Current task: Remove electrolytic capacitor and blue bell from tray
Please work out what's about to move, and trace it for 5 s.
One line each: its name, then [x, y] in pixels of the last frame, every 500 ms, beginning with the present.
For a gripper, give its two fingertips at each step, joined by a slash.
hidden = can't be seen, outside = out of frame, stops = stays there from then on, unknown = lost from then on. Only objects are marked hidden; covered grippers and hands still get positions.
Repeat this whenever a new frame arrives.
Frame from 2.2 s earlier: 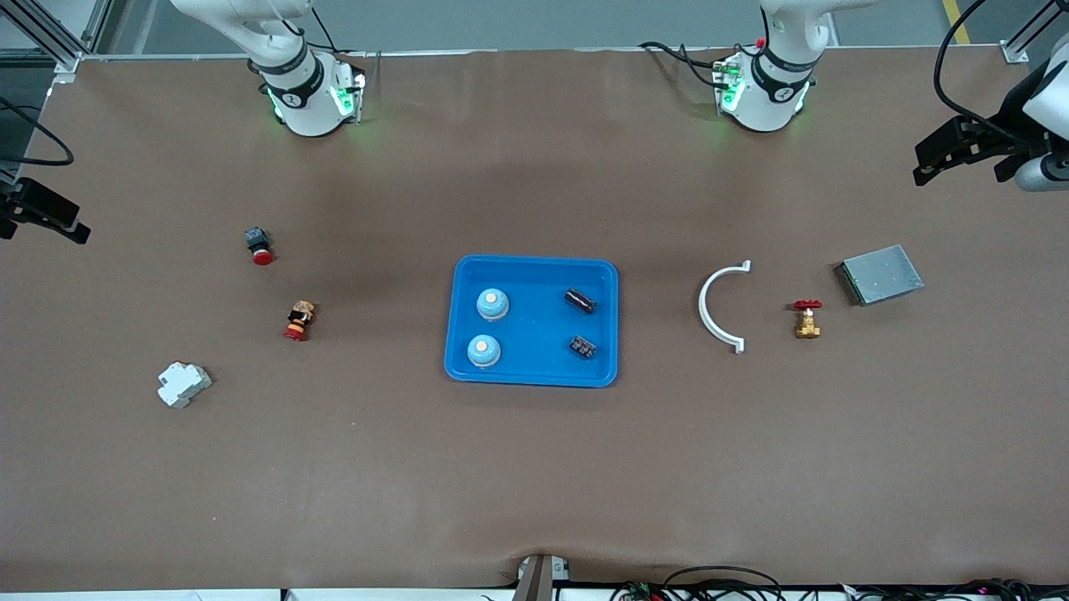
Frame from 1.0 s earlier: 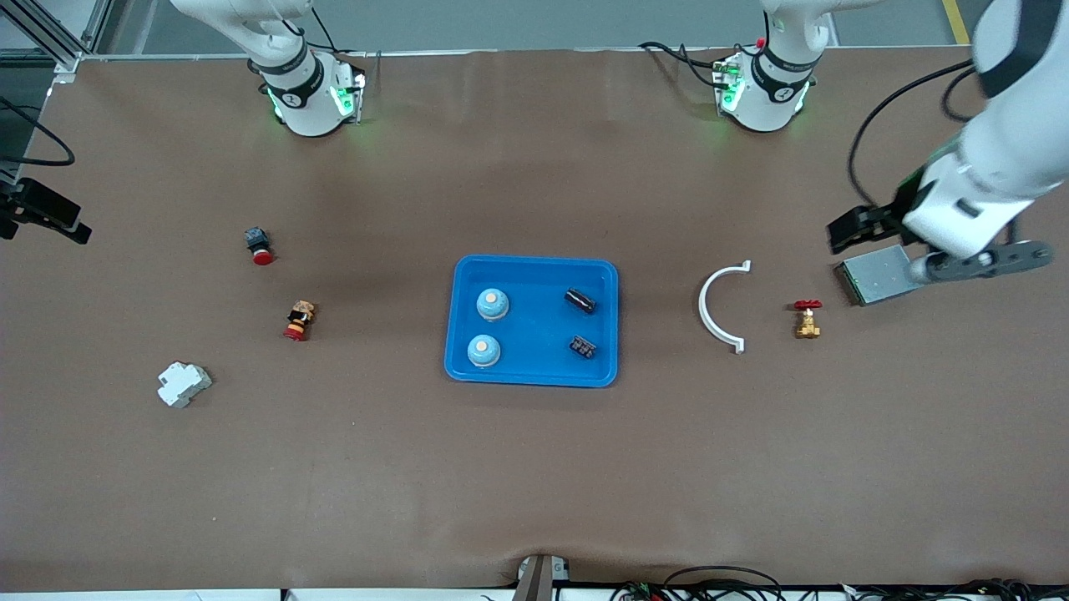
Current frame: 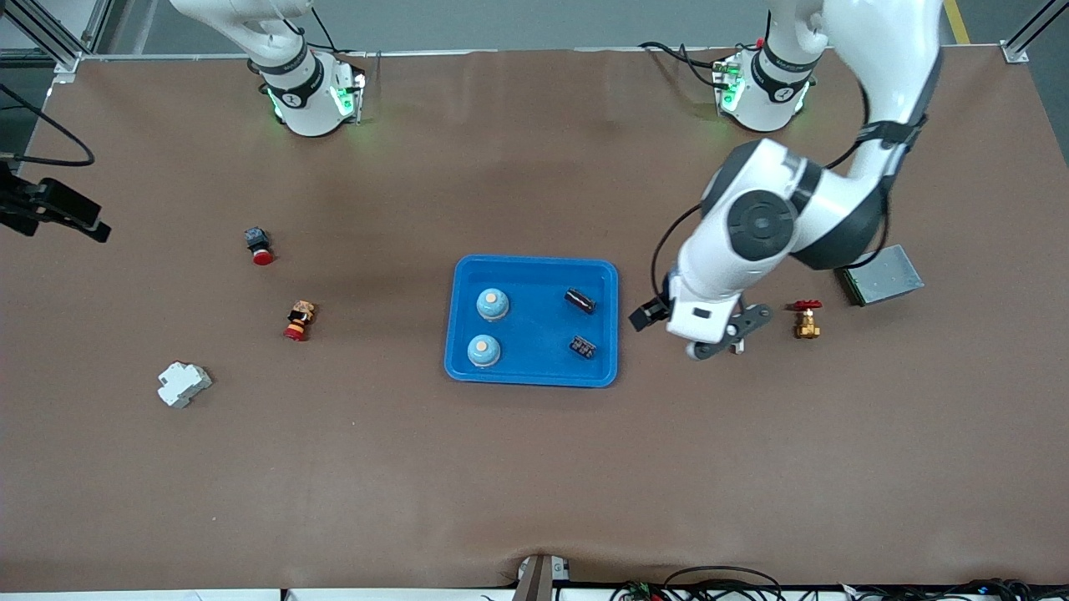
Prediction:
robot's left gripper: [643, 321]/[686, 295] [589, 320]/[624, 291] [572, 315]/[598, 286] [568, 315]/[591, 289] [573, 309]/[585, 295] [578, 310]/[587, 301] [634, 310]/[644, 299] [712, 317]/[722, 305] [784, 306]/[795, 295] [784, 307]/[793, 296] [767, 314]/[775, 302]
robot's right gripper: [42, 231]/[108, 237] [154, 214]/[215, 229] [241, 228]/[300, 239] [328, 265]/[384, 272] [355, 274]/[407, 281] [372, 287]/[423, 292] [428, 294]/[476, 302] [448, 301]/[495, 308] [463, 303]/[507, 309] stops

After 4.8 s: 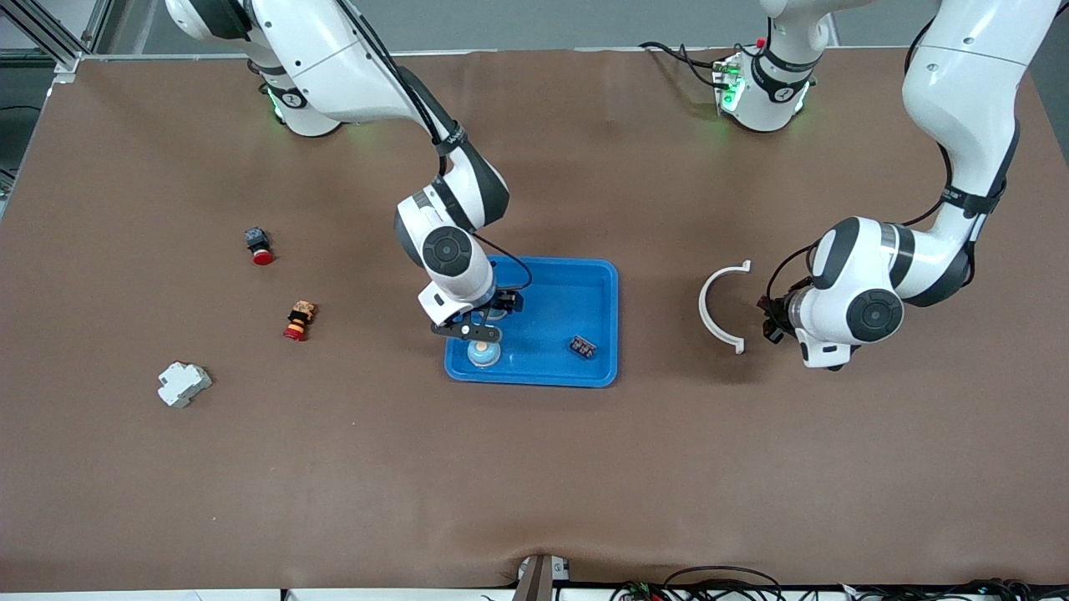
blue bell: [493, 304] [493, 304] [493, 304] [478, 303] [410, 302] [310, 301] [249, 306] [232, 317] [234, 326] [245, 327] [249, 329]
robot's left gripper: [771, 311]/[779, 300] [758, 316]/[765, 303] [755, 333]/[777, 296] [721, 346]/[740, 303] [646, 355]/[663, 312] [602, 366]/[617, 339] [588, 364]/[602, 342] [580, 355]/[593, 334] [580, 348]/[590, 336] [594, 359]/[602, 346] [642, 357]/[651, 342]
robot's right gripper: [467, 303]/[508, 308] [471, 302]/[510, 307] [476, 304]/[505, 307] [473, 301]/[503, 304] [392, 298]/[427, 295] [295, 304]/[330, 294] [219, 312]/[251, 298] [204, 326]/[234, 311] [221, 334]/[250, 320] [231, 335]/[259, 320] [235, 338]/[262, 324]

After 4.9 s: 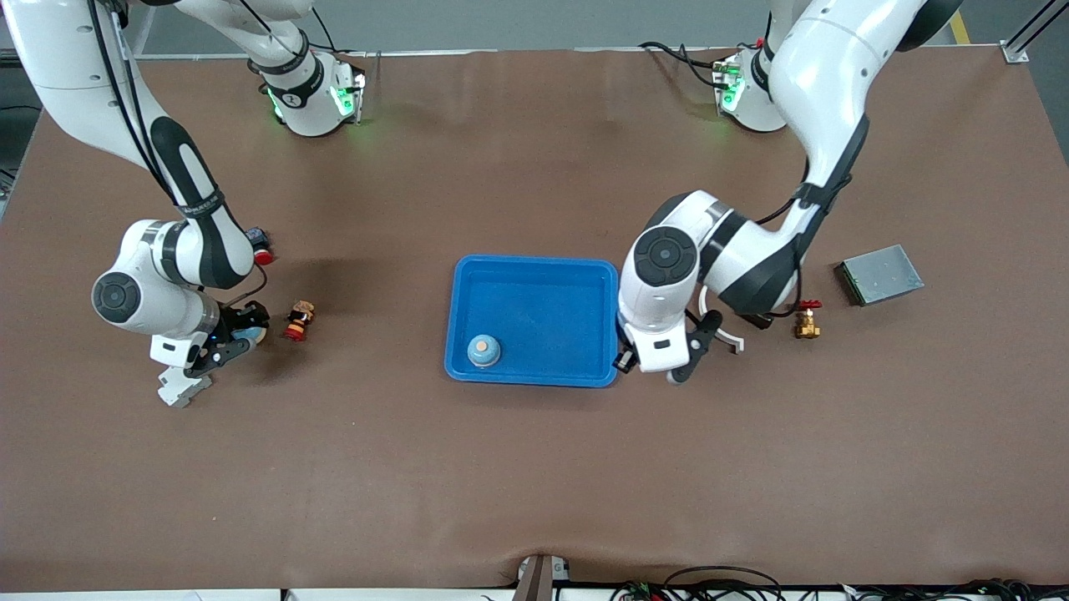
short dark electrolytic capacitor: hidden hidden hidden hidden [859, 341] [855, 343] [847, 349] [840, 353] stops
robot's left gripper: [632, 359]/[641, 344] [676, 347]/[685, 331] [744, 328]/[755, 313] [798, 316]/[810, 303] [847, 337]/[859, 325] [851, 346]/[862, 335] [844, 355]/[863, 335] [834, 369]/[863, 336] [840, 369]/[872, 336] [846, 337]/[889, 303] [869, 310]/[925, 281]
robot's right gripper: [235, 338]/[262, 324] [231, 340]/[264, 323] [213, 334]/[254, 316] [246, 314]/[294, 309] [328, 303]/[376, 311] [390, 323]/[439, 329] [437, 343]/[485, 344] [449, 357]/[494, 353] [458, 354]/[502, 349] stops

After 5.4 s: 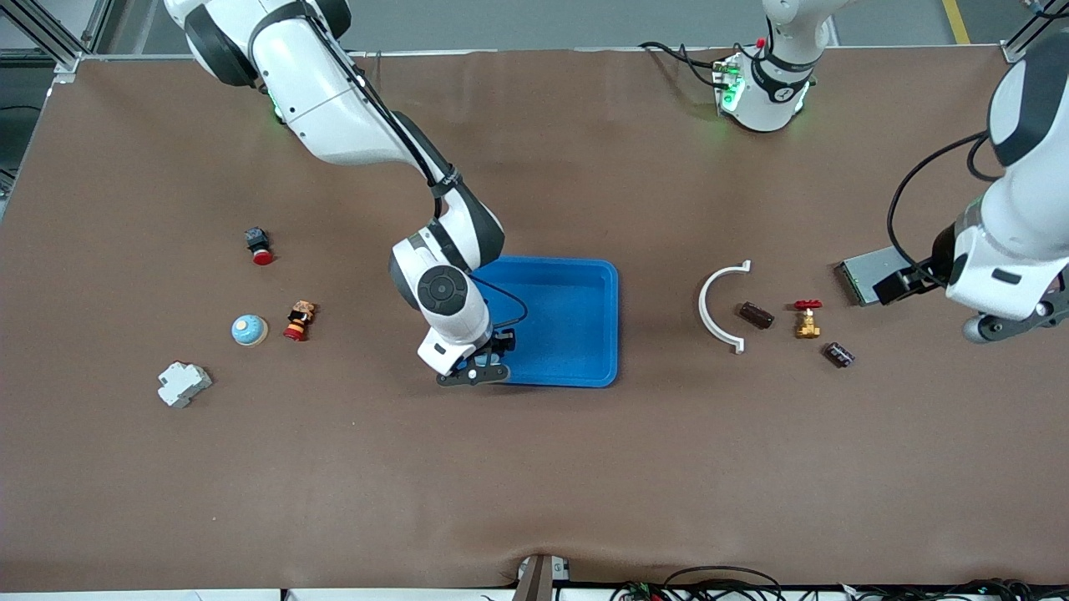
blue bell: [483, 351] [437, 344] [391, 337] [336, 325] [313, 323] [322, 333] [332, 341] stops
robot's left gripper: [886, 298]/[950, 273] [914, 255]/[980, 233] [933, 218]/[998, 198] [916, 194]/[984, 179] [894, 185]/[962, 175] [894, 183]/[965, 177] [897, 181]/[969, 178] [912, 182]/[985, 177] [912, 187]/[985, 183] [913, 195]/[985, 191] [922, 197]/[994, 191]
robot's right gripper: [470, 355]/[500, 352] [470, 355]/[500, 352] [437, 338]/[470, 334] [318, 327]/[352, 316] [300, 327]/[330, 316] [308, 339]/[337, 329] [320, 348]/[348, 338] [322, 350]/[350, 340] [311, 353]/[351, 338] [309, 323]/[355, 316] [258, 254]/[311, 249]

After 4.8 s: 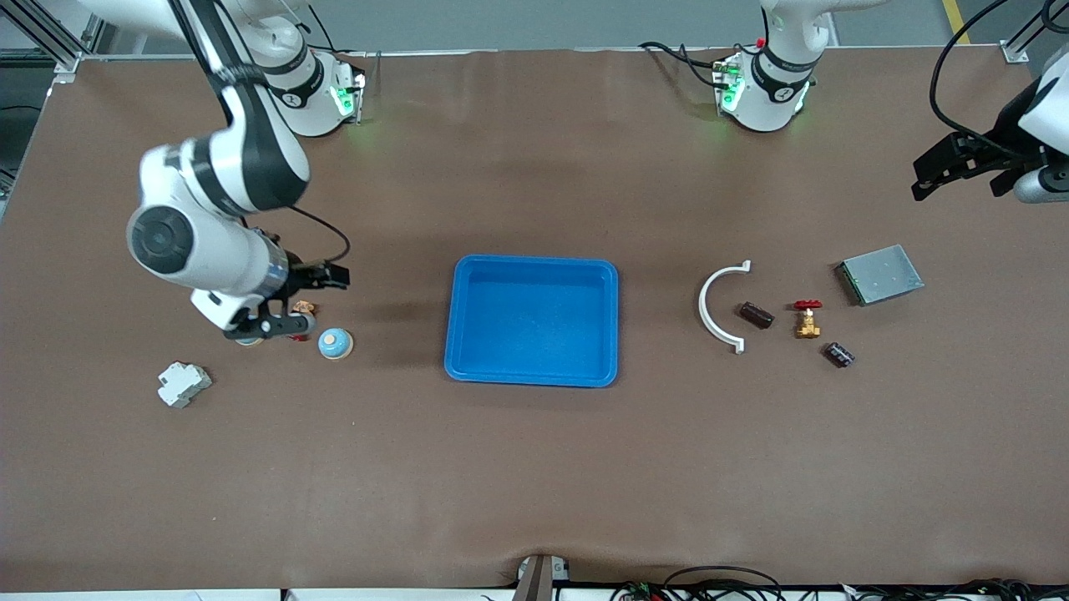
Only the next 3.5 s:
robot's right gripper: [292, 288]/[342, 282] [205, 225]/[263, 222] [88, 215]/[149, 218] [21, 228]/[85, 235] [55, 249]/[116, 254] [58, 235]/[119, 240] [45, 231]/[107, 236] [36, 228]/[100, 234]

